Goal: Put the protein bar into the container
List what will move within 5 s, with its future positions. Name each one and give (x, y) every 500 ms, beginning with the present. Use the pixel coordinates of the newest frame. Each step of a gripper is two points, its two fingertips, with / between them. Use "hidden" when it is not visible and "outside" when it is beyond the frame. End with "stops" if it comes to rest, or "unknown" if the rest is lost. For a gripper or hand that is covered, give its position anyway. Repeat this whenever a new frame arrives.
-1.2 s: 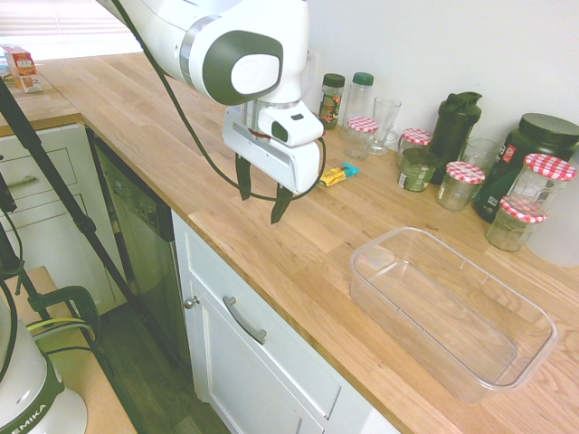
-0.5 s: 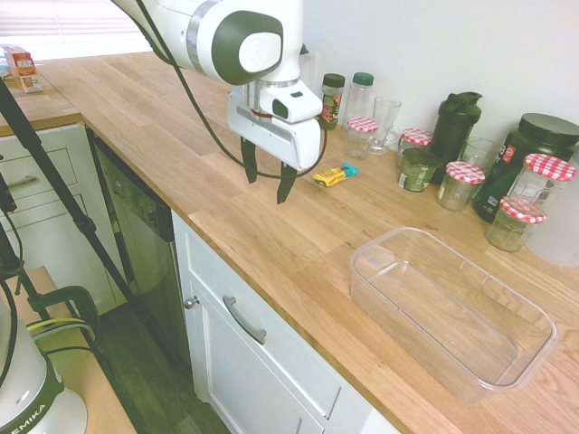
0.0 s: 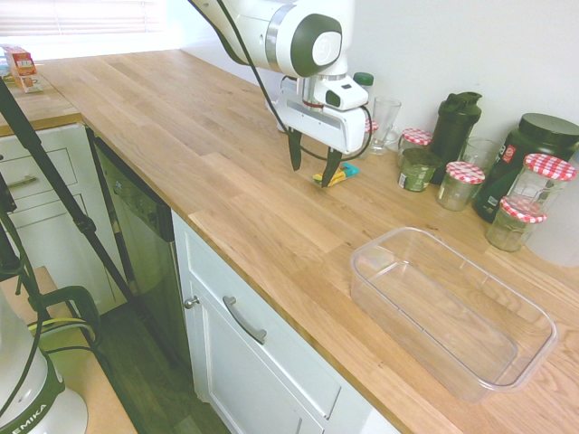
yellow and teal protein bar: (336, 175) (336, 175) (336, 175) (336, 175) (336, 175) (336, 175) (337, 169) (343, 164) (402, 194) (410, 240) (410, 267)
gripper: (323, 186)/(297, 170) (338, 170)/(311, 157) (342, 170)/(317, 159) (346, 178)/(321, 167) (345, 182)/(320, 171) (341, 181)/(320, 171) (335, 179)/(327, 175) (340, 163)/(331, 159) (393, 194)/(381, 187) (416, 250)/(403, 239) (409, 277)/(397, 266)

